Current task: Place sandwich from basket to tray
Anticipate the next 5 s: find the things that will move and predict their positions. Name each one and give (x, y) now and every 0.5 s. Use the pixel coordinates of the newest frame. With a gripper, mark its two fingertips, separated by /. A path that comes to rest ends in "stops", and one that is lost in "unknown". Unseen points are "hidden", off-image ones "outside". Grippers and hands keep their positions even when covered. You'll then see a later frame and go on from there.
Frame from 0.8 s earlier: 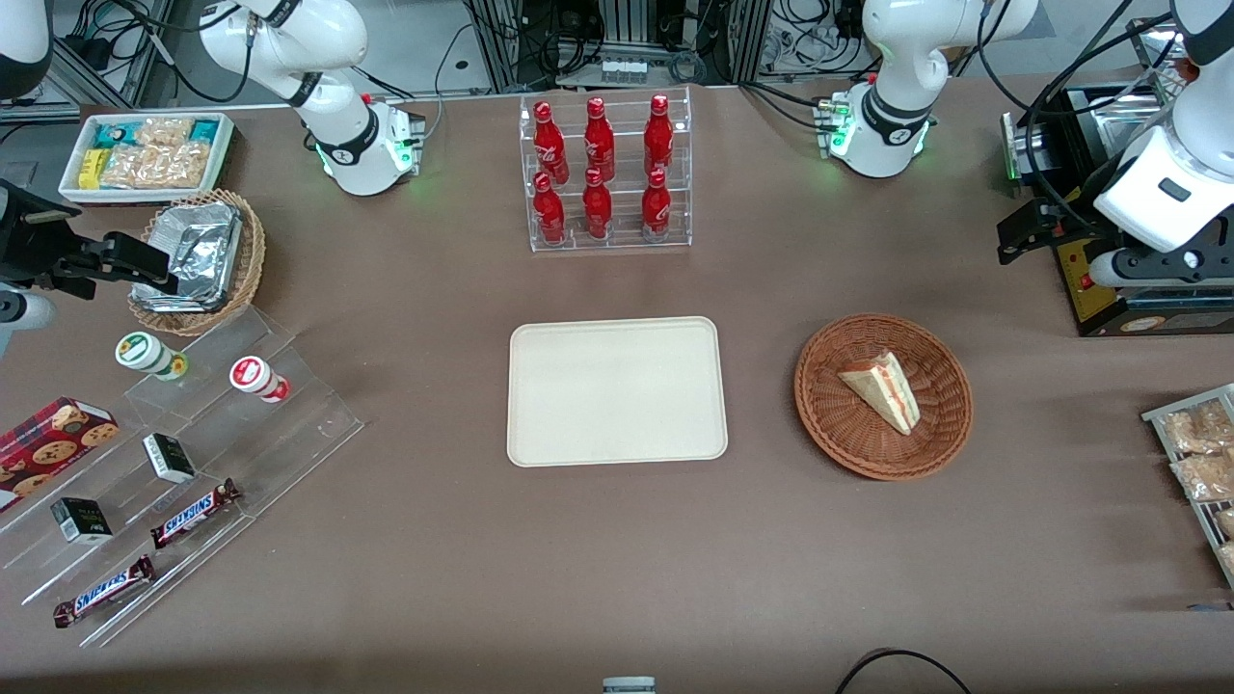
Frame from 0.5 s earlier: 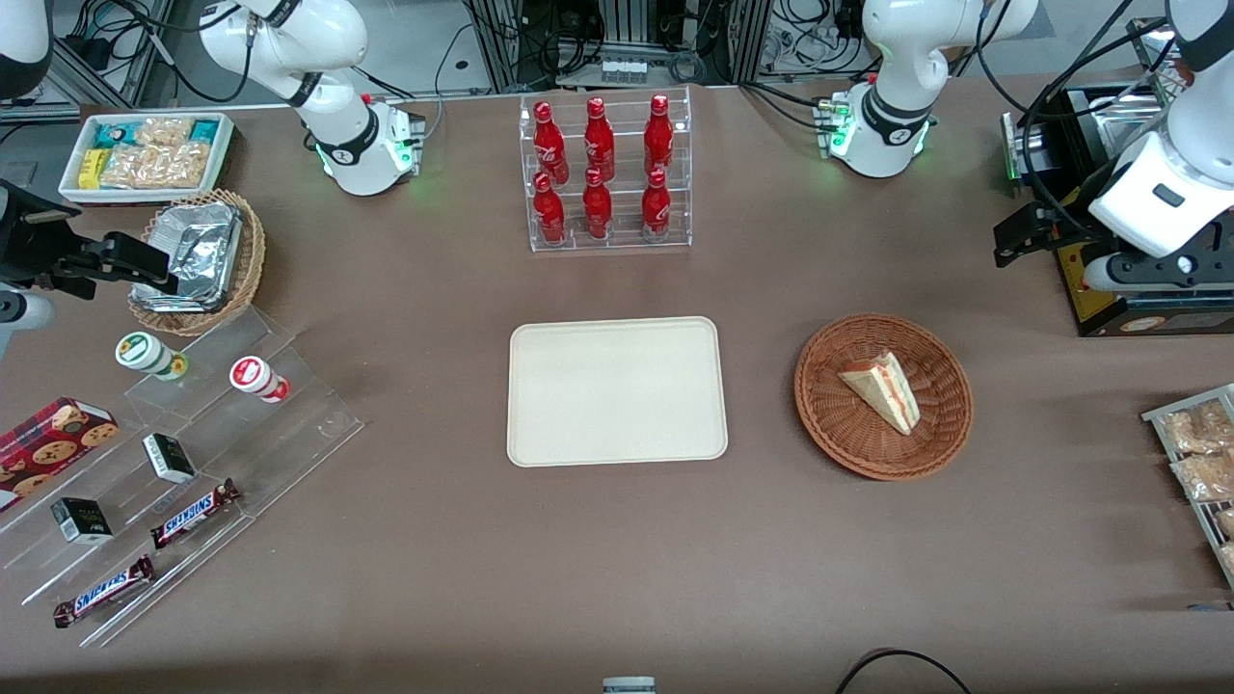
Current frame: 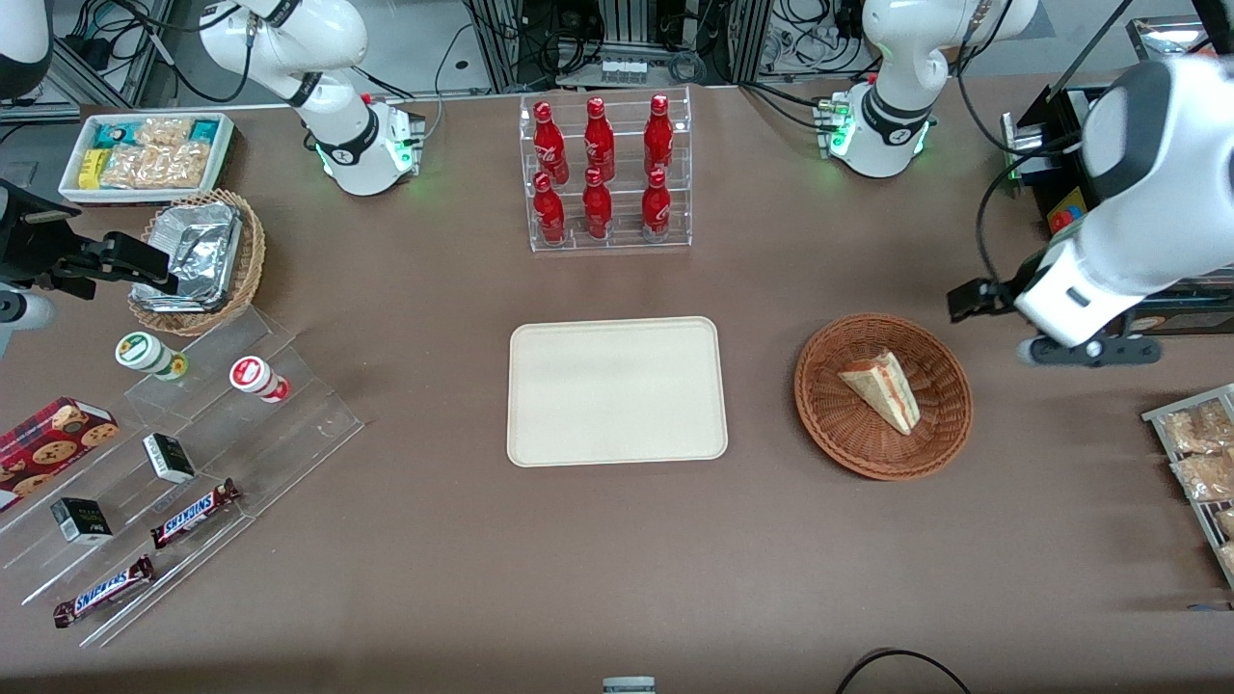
triangular sandwich: (883, 391) (883, 391) (883, 391) (883, 391) (883, 391) (886, 395) (862, 398) (782, 416) (694, 419) (641, 405) (621, 391)
gripper: (956, 315)/(1025, 314) (911, 347)/(970, 344) (894, 363)/(937, 335) (887, 380)/(918, 342) (866, 388)/(896, 352) (871, 383)/(883, 369) (866, 377)/(874, 370) (778, 390)/(788, 387) (690, 396)/(701, 394) (632, 379)/(642, 377) (613, 366)/(623, 363)

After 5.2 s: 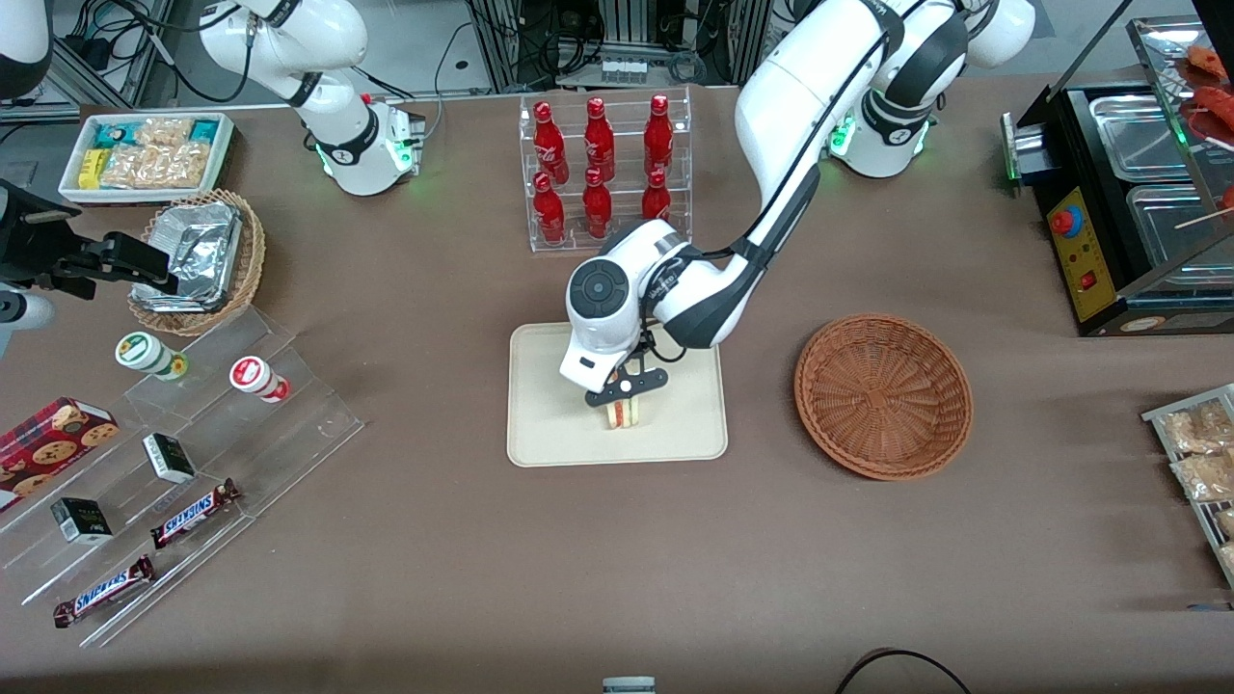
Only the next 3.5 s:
gripper: (613, 366)/(623, 363) (614, 368)/(624, 364) (594, 375)/(636, 360) (578, 367)/(632, 349) (637, 380)/(697, 361) (763, 373)/(829, 367) (886, 325)/(957, 329) (966, 294)/(1042, 298)

